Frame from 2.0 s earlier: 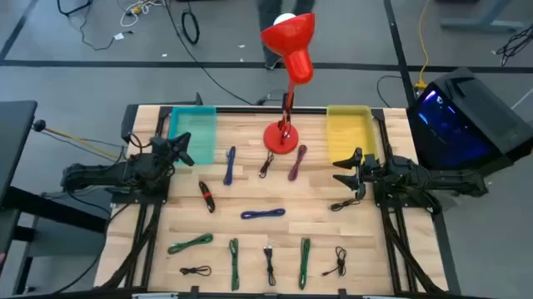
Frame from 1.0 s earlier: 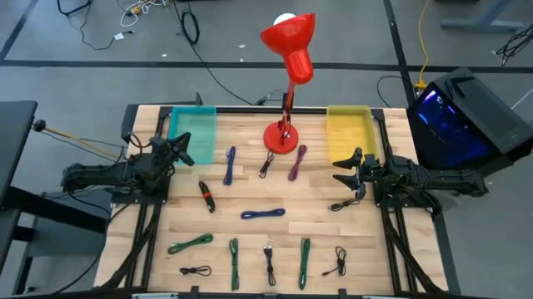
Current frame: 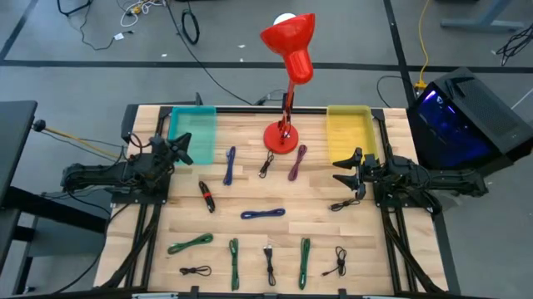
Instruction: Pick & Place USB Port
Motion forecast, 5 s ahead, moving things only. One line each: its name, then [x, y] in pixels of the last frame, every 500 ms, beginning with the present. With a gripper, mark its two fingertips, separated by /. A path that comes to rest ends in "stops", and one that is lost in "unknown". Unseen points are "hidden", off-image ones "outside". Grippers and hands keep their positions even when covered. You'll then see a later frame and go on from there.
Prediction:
blue coiled cable: [230, 165] [230, 165] [230, 165] [230, 165] [230, 165] [230, 165] [230, 165] [230, 165] [230, 165] [243, 163] [265, 160]
robot's left gripper: [190, 134]/[191, 134] [201, 145]/[202, 146] [201, 145]/[202, 146] [202, 145]/[202, 147] [203, 127]/[204, 128] [226, 152]/[228, 154] [228, 166]/[234, 173] [227, 166]/[233, 172] [227, 170]/[233, 176] [233, 171]/[233, 172] [266, 162]/[266, 163]
robot's right gripper: [333, 176]/[333, 164] [333, 176]/[333, 164] [340, 151]/[343, 142] [357, 129]/[364, 127] [343, 139]/[346, 134] [327, 154]/[329, 147] [326, 154]/[329, 147] [326, 154]/[329, 147] [326, 154]/[329, 147] [326, 154]/[330, 146] [323, 159]/[326, 152]

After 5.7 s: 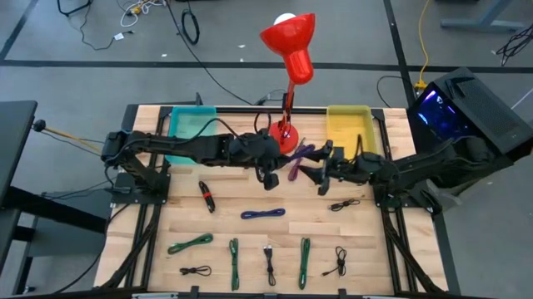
blue coiled cable: [296, 155] [296, 154] [296, 153] hidden hidden hidden [350, 130] stops
robot's left gripper: [289, 160]/[289, 160] [288, 161]/[288, 162] [282, 157]/[283, 161] [242, 154]/[243, 158] [218, 158]/[220, 162] [220, 166]/[222, 170] [223, 164]/[225, 167] stops
robot's right gripper: [296, 166]/[298, 154] [288, 155]/[291, 147] [290, 152]/[290, 151] [332, 130]/[333, 130] [358, 133]/[359, 133] [355, 129]/[368, 126] [320, 141]/[331, 133] [298, 161]/[308, 153] [293, 166]/[303, 160] [294, 165]/[306, 158] [289, 168]/[302, 163]

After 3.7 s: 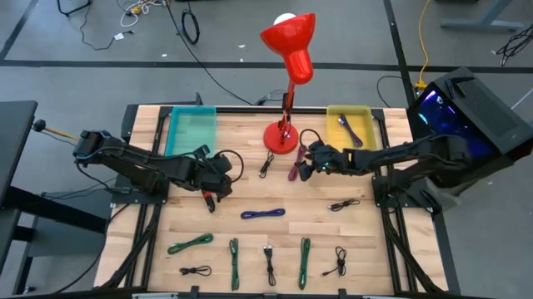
maroon coiled cable: [297, 163] [297, 163] [297, 163] [297, 163] [297, 163] hidden [351, 126] [356, 127] [352, 128] [351, 137] [351, 137]
robot's right gripper: [295, 164]/[304, 157] [293, 166]/[303, 160] [289, 167]/[302, 161] [290, 168]/[302, 164] [297, 169]/[302, 167] [306, 157]/[307, 157] [354, 135]/[355, 135] [361, 127]/[362, 127] [359, 126]/[362, 125] [347, 132]/[357, 128] [307, 152]/[314, 146]

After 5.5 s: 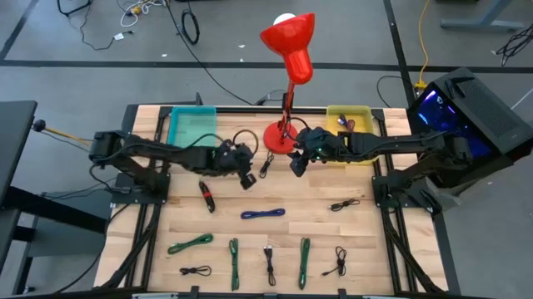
thin black cable: [266, 164] [266, 164] [267, 164] [267, 164] hidden hidden hidden hidden [204, 140] stops
robot's left gripper: [250, 160]/[253, 164] [258, 161]/[263, 167] [263, 164]/[269, 170] [266, 168]/[266, 168] [253, 162]/[254, 163] [195, 141]/[196, 141] [180, 136]/[181, 137] [180, 132]/[188, 132] [197, 144]/[206, 149] [207, 187]/[208, 197] [211, 195]/[205, 206]

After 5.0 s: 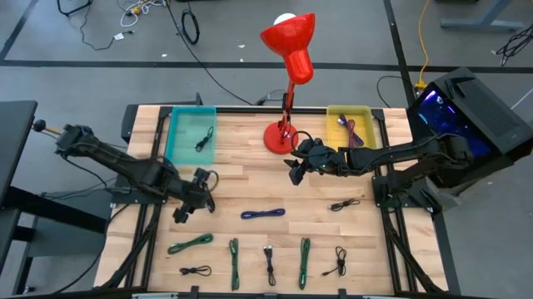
black cable with red strap: [207, 197] [198, 213] [200, 215] [206, 210] [215, 197] [194, 160] [172, 135] [174, 133] [180, 135] [185, 135] [190, 135]
robot's left gripper: [211, 195]/[205, 206] [211, 197]/[204, 206] [213, 194]/[205, 201] [210, 197]/[207, 200] [226, 195]/[226, 198] [207, 139]/[209, 141] [171, 116]/[174, 117] [173, 123]/[176, 124] [188, 133]/[190, 133] [184, 131]/[190, 132] [191, 130]/[201, 134]

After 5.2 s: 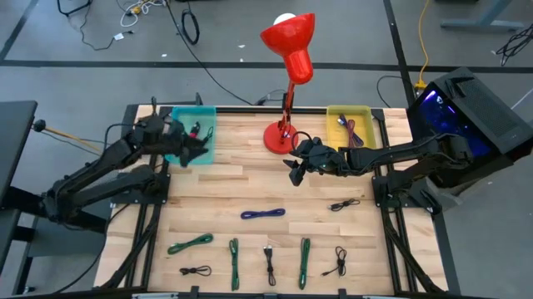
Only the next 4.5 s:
green coiled cable: [190, 243] [190, 243] [190, 243] [190, 243] [190, 243] [193, 237] [210, 212] [234, 182] [248, 176] [263, 171]
robot's left gripper: [205, 144]/[209, 151] [195, 183]/[197, 189] [196, 215]/[198, 222] [185, 237]/[189, 244] [187, 240]/[190, 248] [189, 238]/[190, 239] [218, 204]/[218, 205] [241, 180]/[241, 181] [259, 169]/[259, 170] [272, 171]/[272, 172]
robot's right gripper: [284, 161]/[290, 153] [284, 161]/[290, 153] [284, 161]/[290, 153] [284, 161]/[290, 154] [284, 161]/[290, 153] [284, 161]/[290, 153] [281, 162]/[286, 154] [271, 178]/[272, 167] [271, 176]/[272, 165] [269, 174]/[271, 163]

